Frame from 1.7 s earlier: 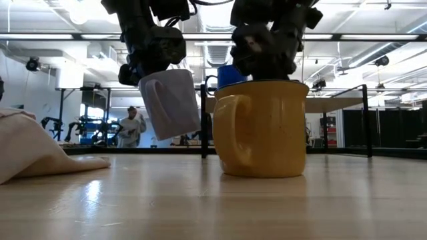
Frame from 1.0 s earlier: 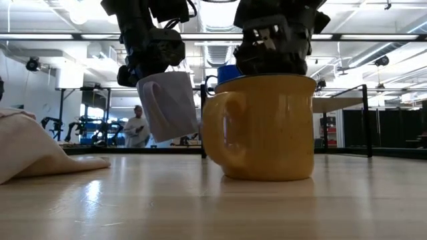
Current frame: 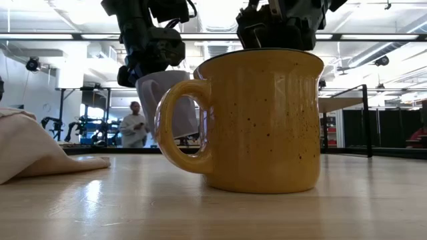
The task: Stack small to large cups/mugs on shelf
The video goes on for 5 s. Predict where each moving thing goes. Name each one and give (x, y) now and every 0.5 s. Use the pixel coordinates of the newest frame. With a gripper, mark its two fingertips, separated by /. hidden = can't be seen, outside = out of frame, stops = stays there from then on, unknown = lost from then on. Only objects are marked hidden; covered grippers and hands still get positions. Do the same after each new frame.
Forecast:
light gray mug: (167, 105) (178, 108) (189, 110) hidden hidden hidden hidden hidden hidden hidden hidden
robot's left gripper: (160, 105)/(160, 105) (160, 105)/(161, 105) (182, 105)/(182, 105) (224, 103)/(224, 103) (237, 118)/(238, 117) (241, 119)/(241, 119) (244, 118)/(244, 118) (247, 117)/(247, 117) (248, 118)/(250, 117) (249, 111)/(252, 109) (226, 104)/(234, 100)
robot's right gripper: (260, 89)/(260, 89) (247, 51)/(247, 51) (285, 29)/(285, 29) (306, 49)/(306, 49) (304, 29)/(304, 29) (309, 20)/(309, 20) (308, 22)/(308, 22) (312, 27)/(312, 27) (314, 30)/(314, 30) stops

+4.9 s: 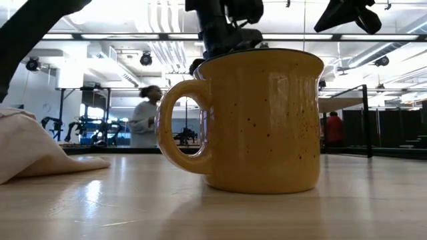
robot's left gripper: (228, 101)/(235, 98) (214, 118)/(223, 115) (211, 118)/(222, 115) (190, 97)/(200, 91) (159, 107)/(169, 101) (157, 109)/(166, 104) (151, 115)/(160, 110) (154, 113)/(163, 108) stops
robot's right gripper: (315, 32)/(315, 32) (317, 33)/(317, 33) (324, 74)/(324, 74) (293, 81)/(298, 86) (275, 104)/(287, 112) (261, 105)/(272, 110) (251, 122)/(261, 125) (256, 118)/(261, 120) (260, 122)/(264, 123) (261, 117)/(261, 117) (290, 65)/(290, 65)

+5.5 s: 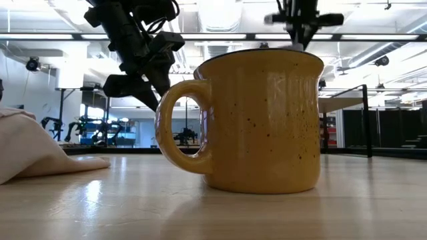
robot's right gripper: (298, 57)/(298, 57) (292, 67)/(292, 67) (291, 74)/(291, 74) (287, 75)/(292, 75) (284, 59)/(293, 60) (303, 64)/(306, 64) (310, 76)/(310, 76) (305, 82)/(305, 82) (295, 81)/(295, 81) (293, 81)/(293, 81) (296, 79)/(296, 79)

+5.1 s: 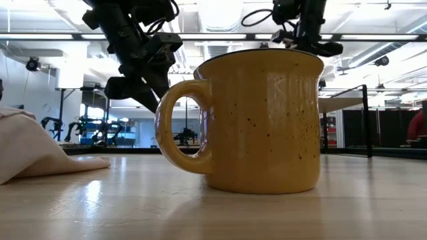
robot's left gripper: (161, 112)/(169, 106) (161, 112)/(170, 106) (161, 113)/(170, 106) (161, 113)/(170, 106) (162, 112)/(171, 106) (162, 113)/(171, 106) (162, 113)/(170, 106) (161, 113)/(170, 106) (161, 113)/(170, 106) (161, 113)/(170, 106) (169, 108)/(177, 101)
robot's right gripper: (299, 76)/(299, 76) (267, 38)/(267, 38) (250, 60)/(250, 60) (254, 56)/(254, 56) (257, 61)/(257, 61) (259, 65)/(259, 65) (259, 67)/(259, 67) (258, 67)/(258, 67) (260, 69)/(260, 69) (253, 55)/(253, 55) (272, 11)/(275, 18)

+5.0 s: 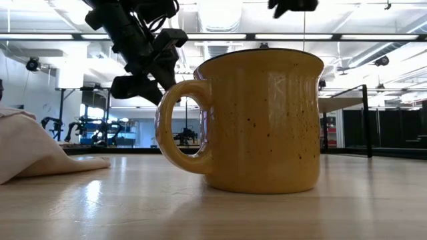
yellow speckled mug: (246, 121) (246, 121) (246, 121) (246, 121) (244, 121) (251, 112) (276, 89) (322, 42) (330, 57) (330, 68) (327, 70)
robot's left gripper: (169, 108)/(177, 101) (167, 107)/(175, 100) (157, 99)/(164, 91) (146, 103)/(151, 95) (144, 105)/(148, 98) (142, 107)/(146, 101) (137, 113)/(140, 108) (149, 107)/(153, 100) stops
robot's right gripper: (272, 11)/(275, 18) (294, 29)/(305, 38) (282, 49)/(297, 61) (294, 80)/(312, 92) (272, 121)/(293, 130) (280, 121)/(286, 123) (312, 92)/(313, 92) (348, 46)/(349, 46) (356, 57)/(356, 57) (356, 63)/(357, 63) (350, 66)/(350, 66)

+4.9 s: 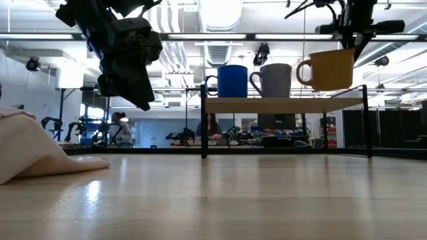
yellow speckled mug: (328, 70) (324, 72) (322, 75) (319, 79) (319, 81) stops
robot's right gripper: (348, 66)/(349, 66) (341, 70)/(342, 70) (340, 74)/(341, 74) (336, 79)/(337, 79) (334, 81)/(340, 81) (333, 78)/(338, 78) (331, 77)/(333, 77) (335, 78)/(338, 77) (334, 68)/(341, 68) (305, 51)/(306, 51) (293, 75)/(293, 75)

